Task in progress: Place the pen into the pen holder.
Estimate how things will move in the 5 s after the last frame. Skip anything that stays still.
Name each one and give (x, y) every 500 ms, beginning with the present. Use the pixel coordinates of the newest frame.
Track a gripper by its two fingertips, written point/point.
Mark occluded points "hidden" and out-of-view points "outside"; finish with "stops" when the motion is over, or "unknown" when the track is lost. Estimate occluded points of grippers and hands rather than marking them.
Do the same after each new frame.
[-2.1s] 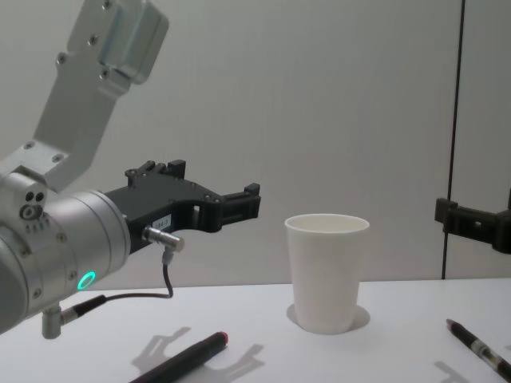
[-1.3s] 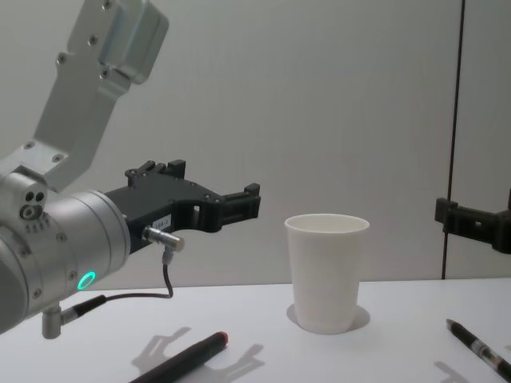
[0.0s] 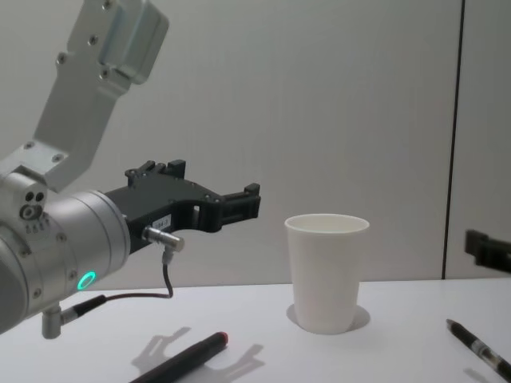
right gripper: (471, 240)/(509, 231) (479, 258)/(509, 249) (486, 275)/(509, 267) (490, 294)/(509, 286) (478, 318)/(509, 308) (466, 339)/(509, 326) (453, 348)/(509, 331) (438, 341)/(509, 324) (435, 344)/(509, 333) stops

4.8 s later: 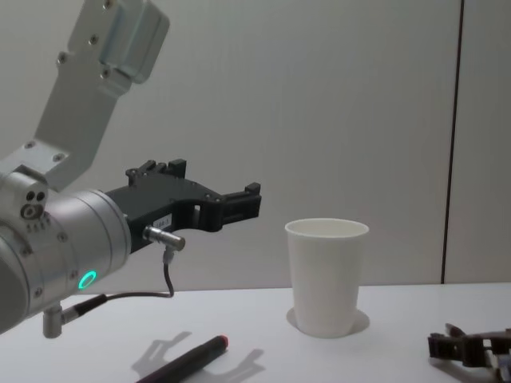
black pen with silver tip: (483, 356) (484, 352) (484, 352) (484, 352) (484, 352) (484, 352) (484, 352) (483, 350) (479, 333) (468, 283) (450, 209)
right gripper: (434, 344)/(509, 337) (434, 341)/(509, 334) (432, 345)/(509, 338) (434, 344)/(509, 339) (437, 343)/(509, 339) (443, 343)/(504, 340) (454, 344)/(488, 341) (463, 342)/(476, 339) (459, 324)/(476, 320) (446, 268)/(464, 263) (429, 193)/(448, 188)

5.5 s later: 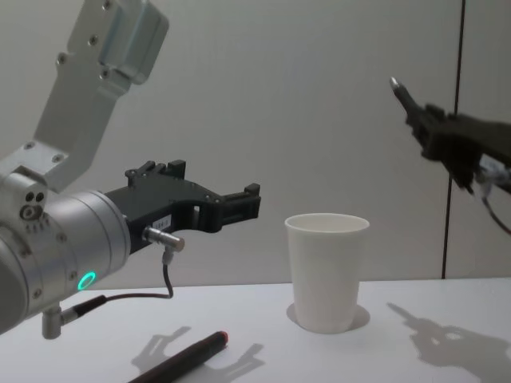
black pen with silver tip: (432, 136) (391, 89) (357, 87) (336, 113) (325, 138) (316, 161) (318, 233) (321, 256) stops
right gripper: (413, 118)/(431, 113) (375, 74)/(393, 65) (341, 73)/(358, 63) (319, 100)/(335, 90) (307, 126)/(321, 117) (299, 150)/(312, 141) (289, 166)/(308, 156) (276, 176)/(316, 155) (293, 170)/(346, 147) (339, 170)/(399, 151) (373, 175)/(437, 159)

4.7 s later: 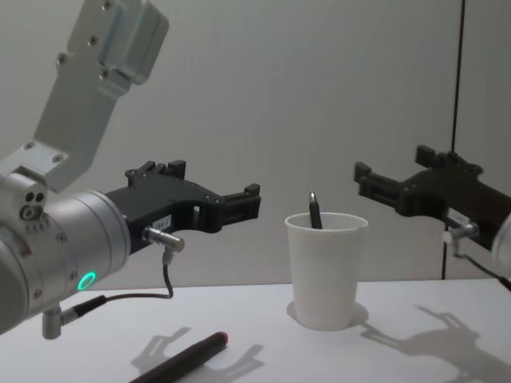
left gripper: (178, 167)/(253, 191) (178, 167)/(253, 191) (178, 167)/(253, 191) (178, 167)/(253, 191) (178, 172)/(253, 196) (179, 180)/(253, 204) (176, 194)/(249, 219) (159, 235)/(231, 263) (145, 274)/(215, 300) (131, 312)/(200, 338) (117, 350)/(184, 376)
right gripper: (360, 172)/(422, 154) (382, 178)/(447, 162) (406, 188)/(473, 175) (430, 202)/(500, 190) (440, 208)/(509, 196) stops

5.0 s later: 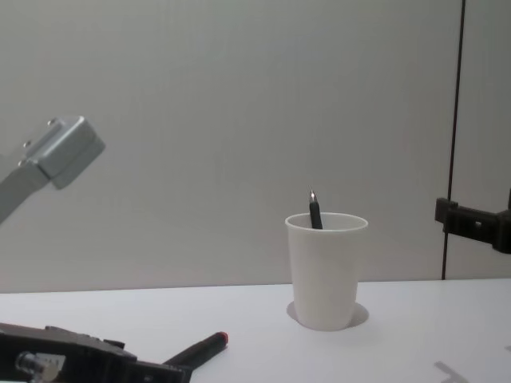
black marker with red ends: (172, 367) (172, 367) (172, 367) (172, 367) (172, 367) (172, 368) (167, 364) (151, 327) (149, 253) (179, 197) (228, 172)
left gripper: (117, 350)/(184, 376) (119, 356)/(186, 379) (122, 362)/(188, 381) (124, 364)/(188, 381) (128, 366)/(181, 381) (140, 371)/(164, 381) (144, 367)/(159, 374) (138, 326)/(153, 332) (136, 252)/(153, 257) (164, 199)/(181, 204) (212, 175)/(229, 180)

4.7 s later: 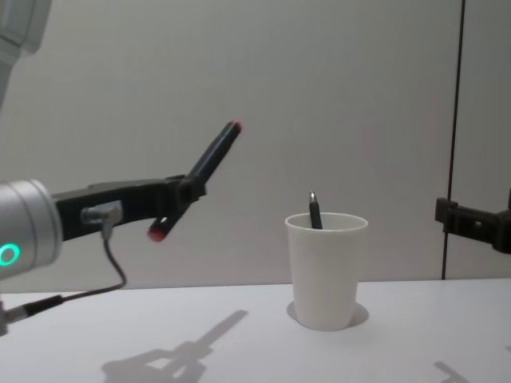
black marker with red ends: (196, 180) (249, 166) (286, 158) (312, 155) (331, 155) (340, 157) stops
left gripper: (180, 184)/(198, 188) (232, 170)/(250, 174) (268, 162)/(286, 168) (293, 159)/(311, 166) (311, 159)/(329, 167) (319, 160)/(337, 170) stops
right gripper: (441, 208)/(509, 197) (441, 208)/(509, 197) (441, 208)/(509, 197) (441, 208)/(509, 197) (441, 208)/(509, 197) (439, 204)/(509, 196) (437, 189)/(504, 192) (438, 161)/(495, 186) (439, 132)/(481, 182) (431, 113)/(457, 184) (404, 88)/(417, 172)

